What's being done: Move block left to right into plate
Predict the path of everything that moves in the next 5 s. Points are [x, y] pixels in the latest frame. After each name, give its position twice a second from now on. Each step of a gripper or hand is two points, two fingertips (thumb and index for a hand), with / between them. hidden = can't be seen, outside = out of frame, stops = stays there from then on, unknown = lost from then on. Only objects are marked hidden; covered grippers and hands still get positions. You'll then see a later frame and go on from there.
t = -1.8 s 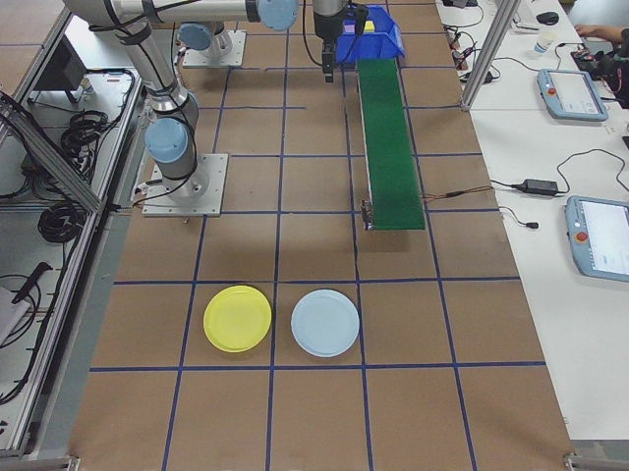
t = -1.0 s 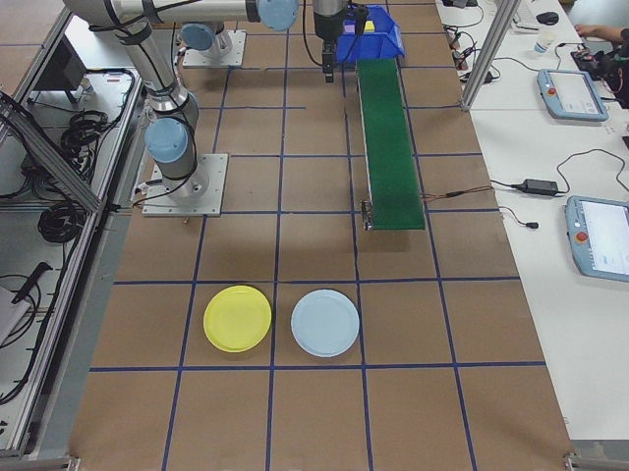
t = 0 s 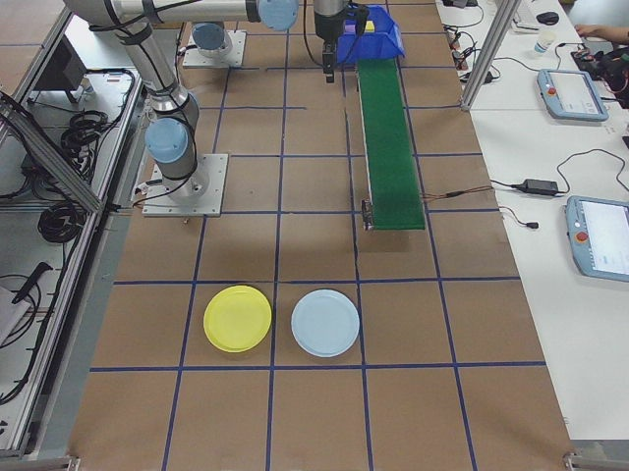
purple block: [347, 27] [347, 27] hidden hidden hidden hidden hidden hidden [368, 32] [369, 44] [369, 57]
robot's left gripper: outside [342, 6]/[347, 18] [345, 17]/[350, 29] [348, 22]/[353, 34] [349, 28]/[354, 39] [350, 37]/[351, 40] [352, 21]/[353, 25] outside/[350, 1] [362, 29]/[363, 33] [366, 47]/[369, 55] [366, 49]/[369, 59]

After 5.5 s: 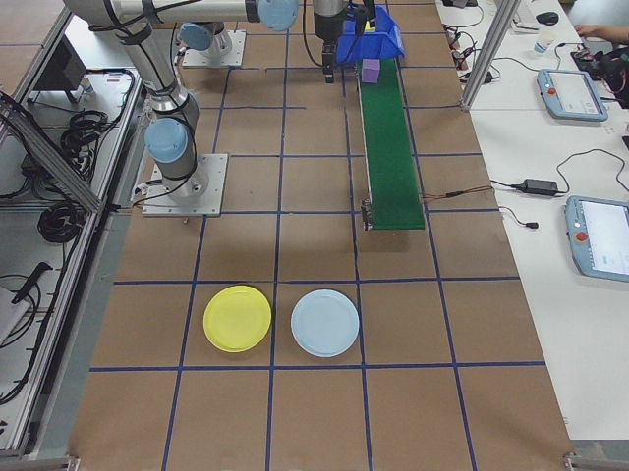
purple block: [371, 71] [371, 76] [372, 82] [373, 88] [374, 94] [375, 101] [376, 107] hidden hidden hidden hidden
robot's left gripper: [371, 14]/[375, 27] outside/[374, 9] [364, 11]/[370, 23] [362, 16]/[367, 30] [360, 19]/[367, 33] stops
robot's right gripper: [334, 63]/[331, 83] [334, 64]/[330, 83] [334, 64]/[331, 83] [339, 69]/[336, 89] [346, 84]/[340, 106] [348, 104]/[339, 128] [370, 110]/[360, 137] [396, 118]/[388, 146] [403, 127]/[396, 157] [407, 157]/[400, 186] [393, 166]/[390, 196]

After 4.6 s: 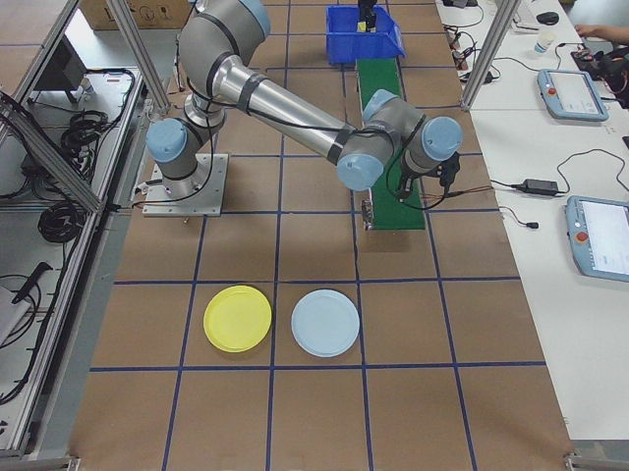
yellow block: [367, 27] [367, 27] [367, 27] [367, 27] [368, 24] [370, 21] [371, 30] [373, 42] [376, 53] [378, 61] [378, 66]
robot's left gripper: [364, 22]/[370, 35] [364, 23]/[370, 35] [365, 25]/[370, 37] [365, 27]/[369, 36] [367, 16]/[371, 25] [369, 12]/[372, 21] [369, 22]/[372, 31] [373, 41]/[374, 49] [375, 47]/[377, 60] [375, 39]/[377, 52] [355, 3]/[357, 17]
robot's right gripper: [406, 160]/[399, 190] [392, 166]/[390, 195] [387, 165]/[391, 194] [391, 165]/[393, 194] [391, 170]/[389, 199] [391, 172]/[388, 201] [390, 172]/[387, 201] [389, 172]/[386, 201] [389, 173]/[386, 202] [388, 175]/[385, 204] [386, 184]/[385, 200]

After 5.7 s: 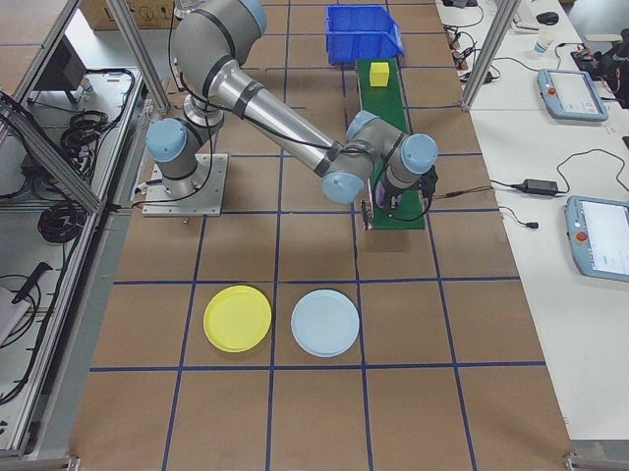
purple block: [385, 195] [379, 216] [362, 253] [343, 292] [331, 316] stops
yellow block: [379, 74] [380, 79] [381, 85] [382, 91] [383, 97] [384, 103] [384, 109] [385, 115] [387, 122] [388, 129] [389, 136]
robot's right gripper: [384, 191]/[384, 200] [378, 209]/[378, 220] [355, 256]/[357, 267] [335, 297]/[337, 309] [325, 297]/[329, 330] [325, 298]/[329, 331] [334, 284]/[340, 318] [363, 237]/[372, 267] [380, 195]/[385, 224] [387, 178]/[389, 206] [390, 178]/[391, 205]

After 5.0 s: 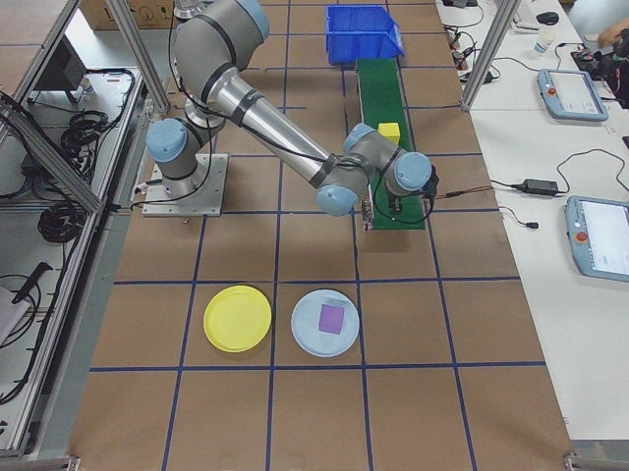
yellow block: [389, 135] [390, 142] [391, 150] [392, 158] [393, 167] [394, 176] [395, 185] [396, 193] stops
human hand: [603, 43]/[599, 42] [598, 49]/[592, 48] [592, 54]/[585, 53] [588, 53]/[581, 52] [585, 47]/[579, 44] [583, 40]/[577, 36] stops
robot's right gripper: [390, 178]/[391, 205] [388, 178]/[390, 205] [389, 176]/[391, 203] [389, 175]/[391, 203] [390, 175]/[392, 202] [394, 175]/[396, 203] [394, 175]/[395, 203] [393, 176]/[394, 203] [393, 179]/[395, 205] [393, 190]/[394, 200] [391, 189]/[392, 199]

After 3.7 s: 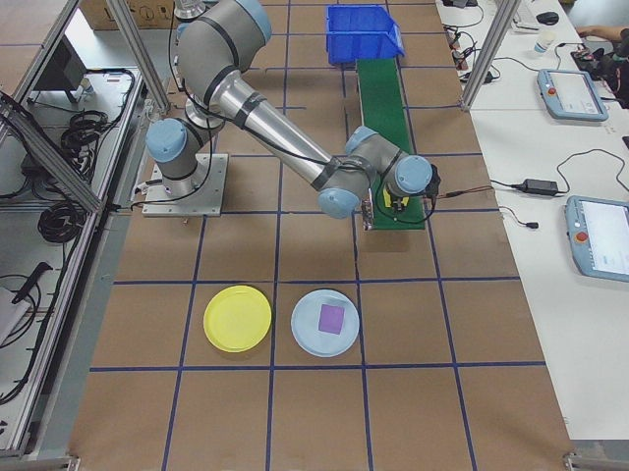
yellow block: [396, 196] [394, 195] [392, 194] [390, 192] [335, 235] [277, 280] [230, 317] stops
robot's right gripper: [393, 176]/[394, 204] [393, 185]/[394, 203] [392, 191]/[393, 201] [385, 182]/[386, 192] [345, 226]/[346, 237] [269, 280]/[270, 293] [234, 293]/[235, 315] [229, 291]/[229, 326] [228, 291]/[229, 325] [253, 259]/[259, 294] [275, 182]/[284, 216]

